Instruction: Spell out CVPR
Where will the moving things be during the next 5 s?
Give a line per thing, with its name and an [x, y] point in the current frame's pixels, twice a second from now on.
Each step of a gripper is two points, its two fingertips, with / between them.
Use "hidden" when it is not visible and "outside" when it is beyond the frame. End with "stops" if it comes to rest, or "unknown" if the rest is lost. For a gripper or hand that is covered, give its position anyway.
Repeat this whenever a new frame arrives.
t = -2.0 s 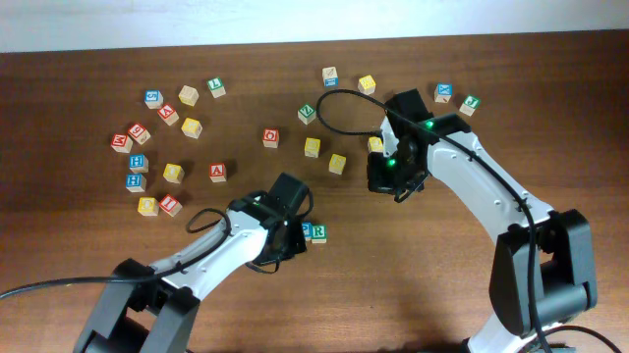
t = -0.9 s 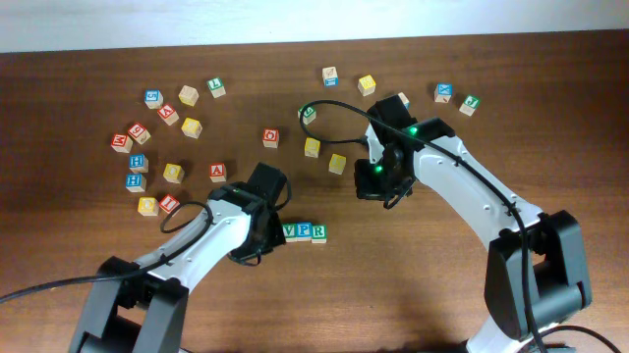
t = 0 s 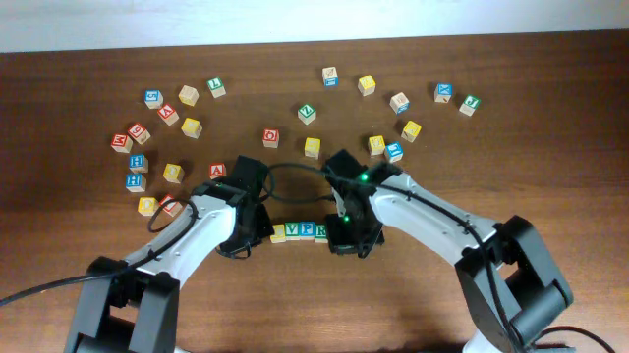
robot's left gripper: [254, 240]/[254, 240] [244, 233]/[244, 233] [245, 234]/[245, 234] [245, 234]/[245, 234] [252, 238]/[252, 238] [263, 238]/[263, 238] [268, 234]/[268, 234] [267, 251]/[267, 251] [278, 248]/[278, 248] [279, 245]/[279, 245] [270, 246]/[270, 246]
robot's right gripper: [339, 252]/[339, 252] [326, 250]/[326, 250] [324, 247]/[324, 247] [322, 244]/[322, 244] [323, 252]/[323, 252] [353, 221]/[353, 221] [346, 227]/[346, 227] [343, 222]/[344, 222] [344, 222]/[344, 222] [344, 222]/[344, 222] [346, 227]/[346, 227]

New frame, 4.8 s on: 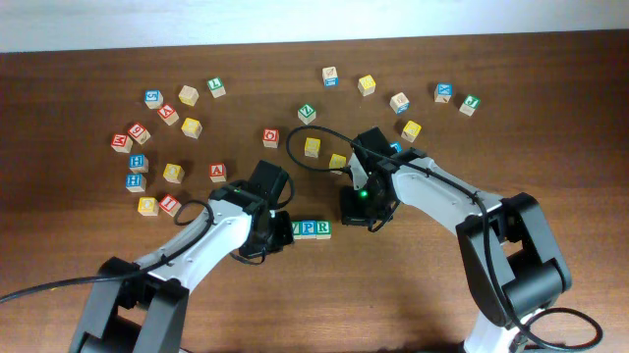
robot's left gripper: [279, 245]/[279, 245] [251, 230]/[251, 230] [266, 233]/[266, 233] [268, 233]/[268, 233] [249, 230]/[249, 230] [196, 225]/[236, 201] stops
robot's right gripper: [344, 222]/[344, 222] [337, 229]/[338, 229] [333, 230]/[334, 230] [333, 229]/[333, 229] [354, 230]/[354, 230] [401, 235]/[453, 237] [408, 238]/[461, 240] [438, 213]/[492, 217] [435, 218]/[485, 213] [433, 213]/[483, 205] [436, 215]/[486, 209]

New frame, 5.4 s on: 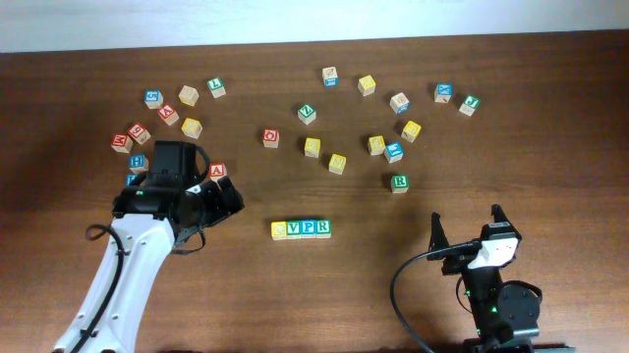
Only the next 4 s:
robot's left gripper: [195, 225]/[236, 200] [191, 223]/[236, 206] [174, 219]/[227, 222] [168, 217]/[222, 222] [147, 228]/[201, 222] stops

